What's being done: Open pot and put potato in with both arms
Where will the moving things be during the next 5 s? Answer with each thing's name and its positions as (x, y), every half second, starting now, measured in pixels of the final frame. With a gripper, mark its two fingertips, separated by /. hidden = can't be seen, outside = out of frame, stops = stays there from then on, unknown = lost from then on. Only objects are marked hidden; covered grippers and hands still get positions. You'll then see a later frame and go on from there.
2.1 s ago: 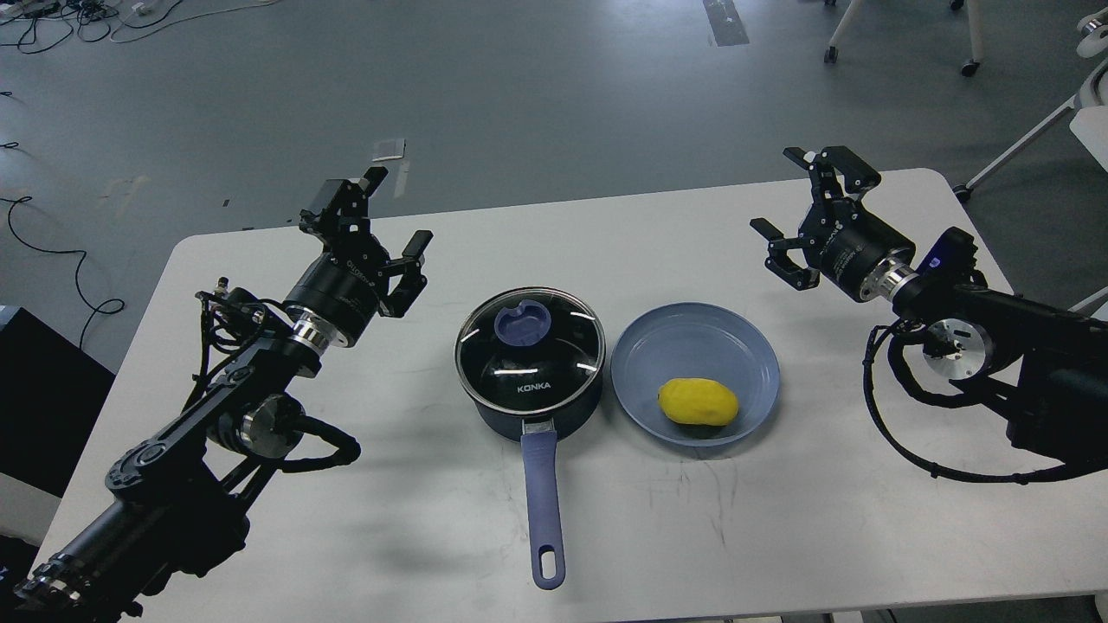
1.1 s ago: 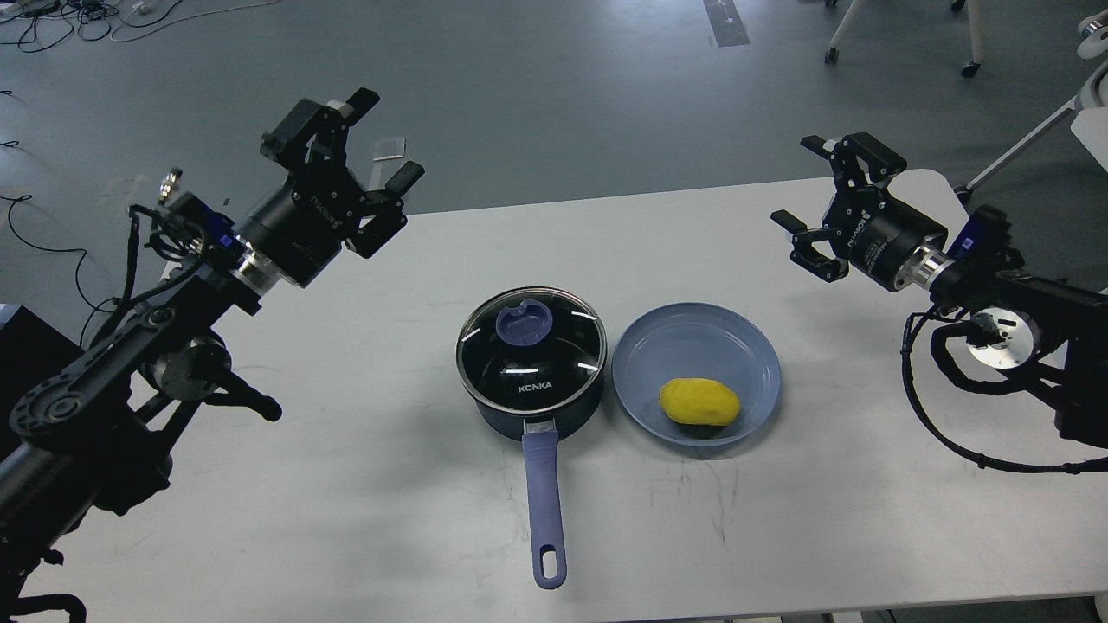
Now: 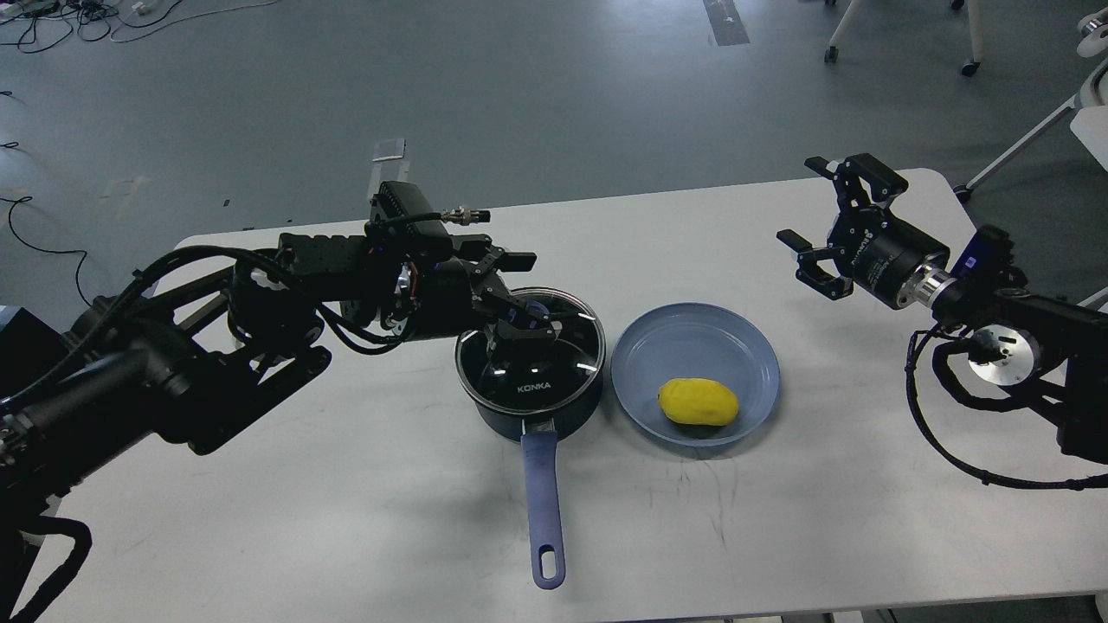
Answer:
glass lid with blue knob: (530, 350) (530, 350) (531, 350) (536, 337) (458, 290) (338, 350) (330, 396) (337, 405) stops
robot's left gripper: (580, 328)/(542, 273) (566, 352)/(529, 301) (568, 348)/(542, 313) (566, 338)/(544, 308) (500, 270)/(476, 239) (367, 348)/(340, 323) (359, 383)/(330, 361) (367, 394)/(323, 364) (387, 291)/(343, 286) (354, 86)/(354, 141) (355, 61)/(361, 121)
robot's right gripper: (807, 163)/(779, 230) (804, 165)/(776, 232) (805, 168)/(777, 235) (805, 170)/(777, 237) (806, 168)/(778, 235) (802, 173)/(776, 240) (804, 179)/(777, 246) (804, 180)/(778, 246) (786, 173)/(782, 238) (671, 243)/(721, 237) (682, 387)/(705, 327)

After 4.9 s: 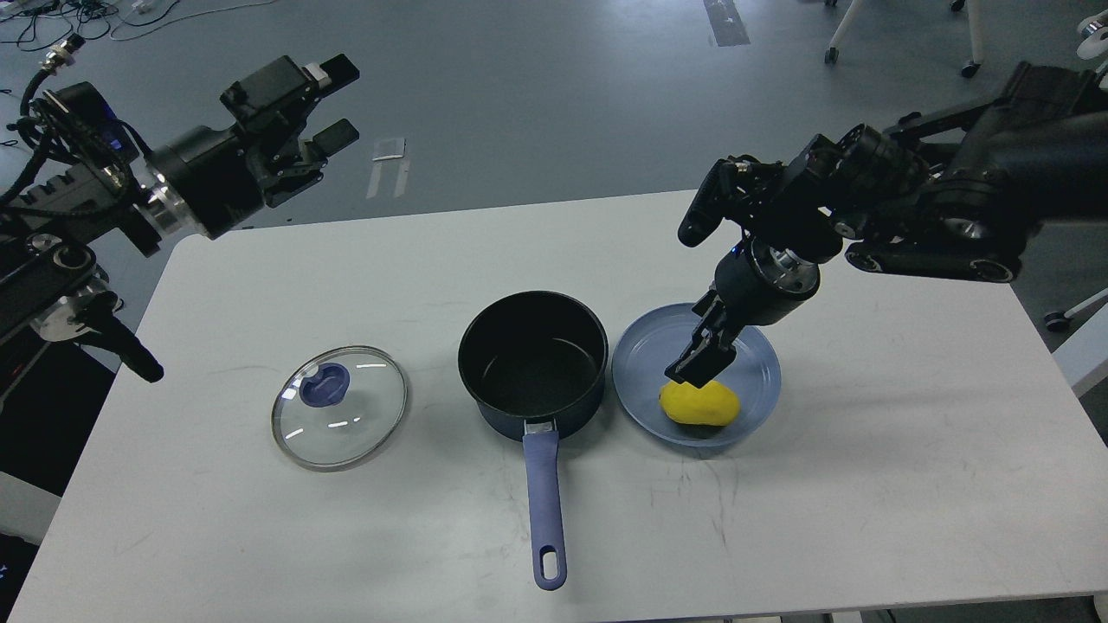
yellow potato: (698, 401) (698, 402) (696, 403) (675, 340) (600, 287) (544, 327) (557, 324) (554, 333) (551, 343) (548, 352) (555, 342)
robot's left gripper: (352, 62)/(358, 122) (361, 62)/(367, 122) (362, 64)/(368, 123) (361, 66)/(366, 126) (356, 62)/(363, 122) (358, 66)/(365, 126) (357, 66)/(364, 126) (360, 70)/(367, 130) (361, 73)/(367, 132) (362, 77)/(369, 136) (323, 85)/(355, 152)
robot's right gripper: (678, 379)/(705, 322) (690, 427)/(706, 365) (689, 430)/(698, 395) (697, 382)/(700, 369) (569, 287)/(577, 274) (533, 338)/(542, 326) (551, 332)/(563, 316) (542, 346)/(560, 329) (540, 358)/(580, 319) (539, 241)/(587, 216) (695, 45)/(705, 107)

